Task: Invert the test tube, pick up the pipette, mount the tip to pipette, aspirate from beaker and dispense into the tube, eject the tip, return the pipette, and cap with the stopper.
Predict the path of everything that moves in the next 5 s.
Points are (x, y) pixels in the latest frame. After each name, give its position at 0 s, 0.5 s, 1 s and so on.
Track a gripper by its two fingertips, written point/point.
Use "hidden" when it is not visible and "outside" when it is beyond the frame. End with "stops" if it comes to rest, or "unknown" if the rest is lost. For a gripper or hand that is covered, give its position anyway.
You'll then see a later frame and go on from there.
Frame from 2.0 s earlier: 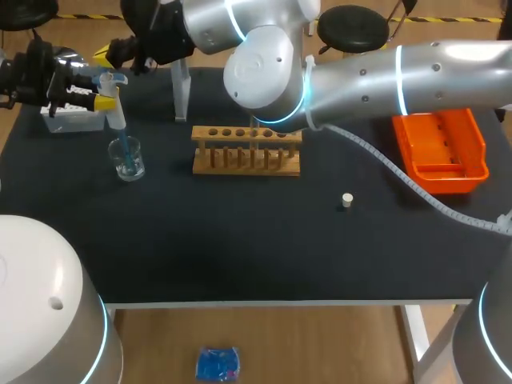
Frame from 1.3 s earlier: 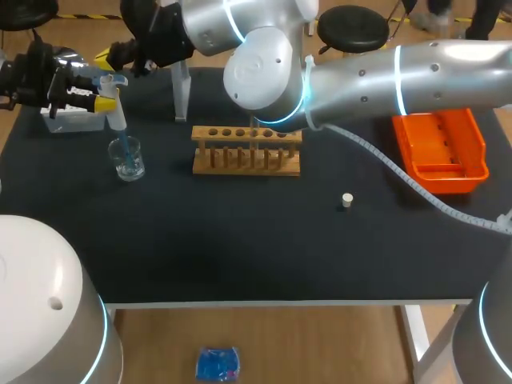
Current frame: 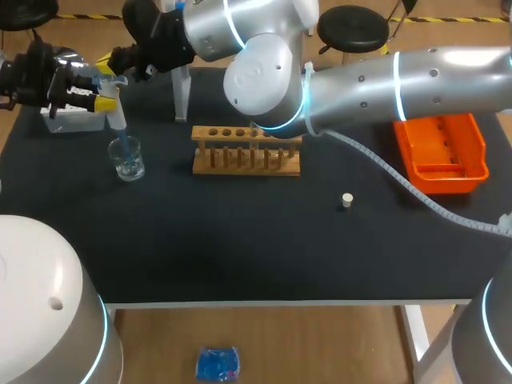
white pipette with blue tip: (116, 115) (115, 114) (115, 114) (115, 114) (115, 114) (115, 114) (115, 114) (115, 114) (114, 108) (113, 99) (113, 89)
robot's left gripper: (118, 93)/(116, 101) (118, 91)/(116, 100) (118, 91)/(116, 100) (118, 91)/(116, 100) (118, 91)/(116, 99) (118, 91)/(116, 100) (118, 91)/(116, 99) (118, 91)/(116, 99) (117, 90)/(116, 99) (118, 66)/(116, 74) (118, 54)/(116, 63)
robot's right gripper: (97, 69)/(97, 69) (98, 57)/(107, 35) (159, 44)/(171, 11) (238, 50)/(251, 19) (298, 86)/(308, 55) (305, 117)/(312, 86) (295, 117)/(302, 86) stops

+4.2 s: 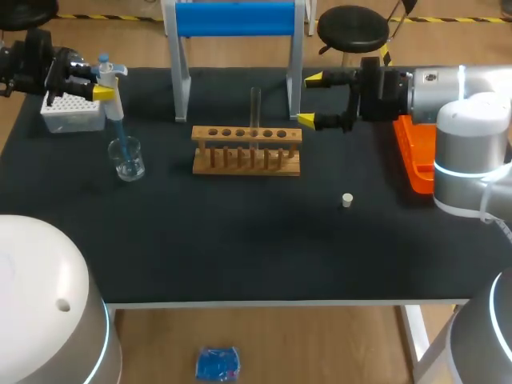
white pipette with blue tip: (114, 105) (113, 95) (113, 85) (116, 66) (139, 36) (199, 14) (240, 1) (246, 2) (248, 1) (251, 2) (255, 4)
robot's left gripper: (117, 83)/(115, 91) (118, 57)/(116, 66) (118, 55)/(116, 64) (118, 52)/(116, 61) outside/(145, 4) outside outside outside outside outside outside

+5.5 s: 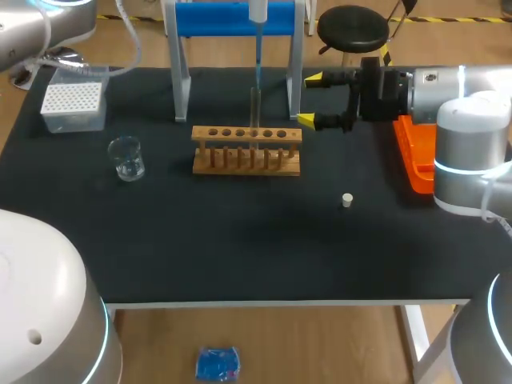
white pipette with blue tip: (258, 6) (256, 10) (254, 14) (251, 13) (254, 12) (256, 16) (255, 18) (255, 21) (258, 24) (260, 28) (261, 29)
robot's left gripper: outside outside outside outside outside outside outside outside outside/(267, 3) outside/(268, 6) outside/(268, 7)

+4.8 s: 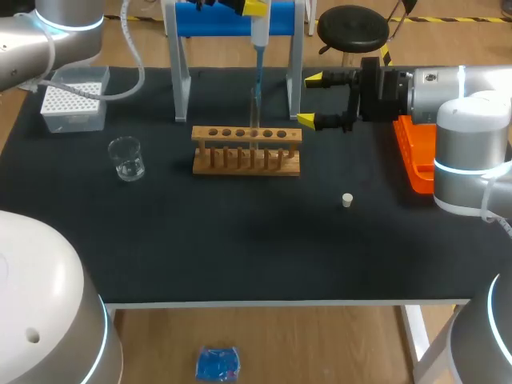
white pipette with blue tip: (261, 29) (261, 29) (261, 29) (261, 29) (262, 33) (261, 38) (260, 41) (259, 44) stops
robot's left gripper: outside/(268, 7) outside/(268, 7) outside/(268, 7) outside/(268, 6) (273, 5)/(270, 13) (272, 9)/(268, 17) (271, 13)/(267, 21) (269, 16)/(266, 25) stops

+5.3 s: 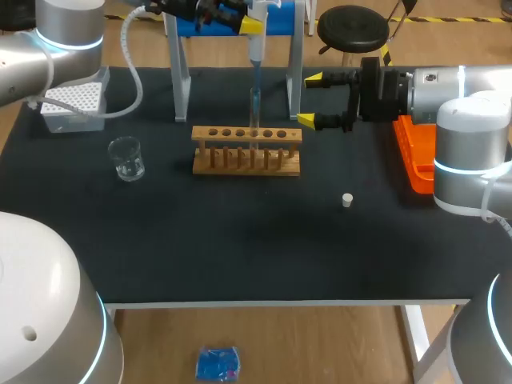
robot's right gripper: (295, 116)/(302, 85) (295, 116)/(302, 85) (295, 116)/(302, 85) (316, 85)/(324, 50) (321, 25)/outside (317, 17)/outside outside outside outside outside outside

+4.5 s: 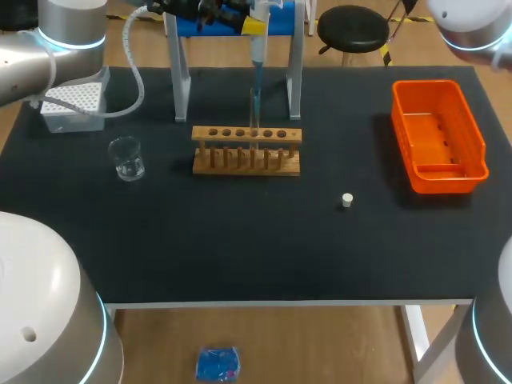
robot's right gripper: outside outside outside outside outside outside outside (311, 11)/outside (326, 82)/(330, 48) (311, 101)/(313, 68) (305, 107)/(307, 75)

